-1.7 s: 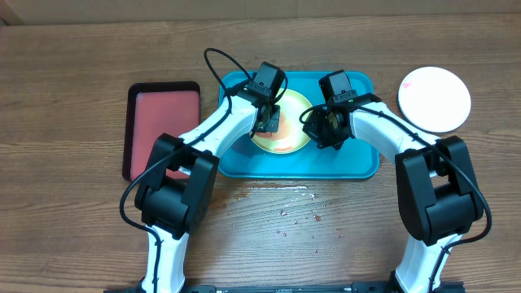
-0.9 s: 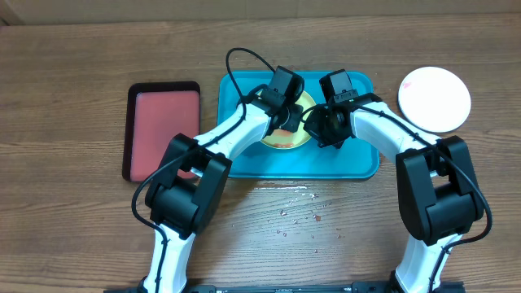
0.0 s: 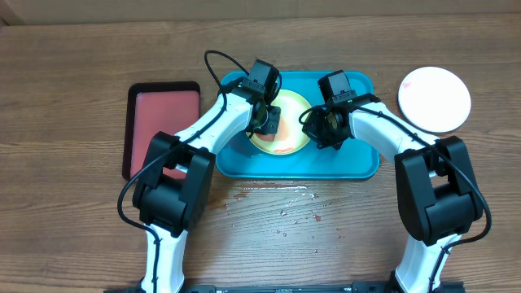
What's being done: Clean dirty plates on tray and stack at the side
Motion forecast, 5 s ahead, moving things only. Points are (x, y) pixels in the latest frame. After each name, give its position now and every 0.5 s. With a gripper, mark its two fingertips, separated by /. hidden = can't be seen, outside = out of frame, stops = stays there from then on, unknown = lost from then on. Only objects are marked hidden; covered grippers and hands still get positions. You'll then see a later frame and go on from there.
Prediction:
yellow plate: (280, 122) (282, 120) (283, 119) (282, 120) (281, 120) (286, 116) (306, 97) (306, 80) (311, 66) (310, 63) (305, 67)
pink sponge: (266, 128) (277, 126) (283, 125) (271, 128) (258, 122) (225, 90) (150, 104) (159, 129) stops
robot's left gripper: (267, 128)/(267, 128) (291, 129)/(291, 129) (282, 106)/(282, 106) (261, 115)/(261, 115) (264, 131)/(265, 131) (209, 76)/(209, 76) (144, 109)/(144, 109) (158, 132)/(159, 132) (159, 130)/(159, 130) (159, 130)/(159, 129) (157, 124)/(157, 124)
robot's right gripper: (312, 135)/(312, 135) (312, 134)/(313, 135) (313, 134)/(313, 134) (313, 134)/(313, 134) (313, 134)/(313, 134) (316, 137)/(316, 137) (350, 102)/(350, 102) (339, 89)/(339, 89) (339, 83)/(339, 83) (337, 77)/(337, 77) (334, 78)/(334, 78)

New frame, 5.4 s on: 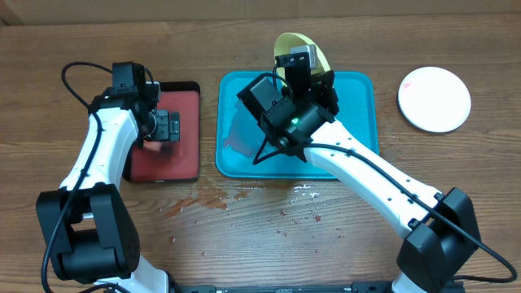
yellow plate: (303, 68) (360, 69) (428, 72) (432, 90) (434, 99) stops
robot's left gripper: (136, 132)/(174, 132) (134, 114)/(176, 114) (161, 110)/(201, 113) (181, 107)/(221, 115) (181, 112)/(220, 119) (167, 145)/(214, 162) (155, 224)/(203, 246) (155, 226)/(203, 246) (155, 228)/(203, 248) (135, 200)/(187, 210) (160, 168)/(204, 181)
robot's right gripper: (333, 79)/(333, 79) (363, 93)/(363, 93) (458, 99)/(458, 99) (470, 117)/(471, 118) (464, 81)/(486, 113) (409, 82)/(449, 100) (394, 189)/(441, 193) (394, 214)/(441, 219) stops

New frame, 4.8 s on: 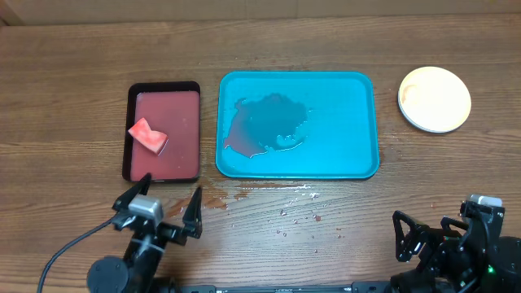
robot's left gripper: (153, 173)/(199, 186) (166, 165)/(207, 178) (171, 170)/(210, 182) stops
robot's right gripper: (394, 215)/(441, 220) (394, 215)/(441, 220) (394, 215)/(441, 220) (394, 214)/(441, 219) (369, 164)/(411, 164) (351, 172)/(387, 163) (356, 180)/(393, 171) (351, 177)/(384, 172) (351, 177)/(383, 172) (352, 177)/(384, 172) (359, 172)/(394, 170)

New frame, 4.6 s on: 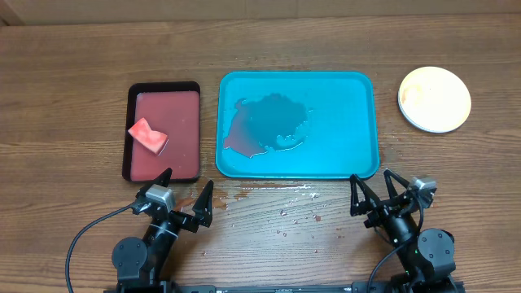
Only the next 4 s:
robot's right gripper: (354, 176)/(387, 171) (361, 169)/(396, 166) stops

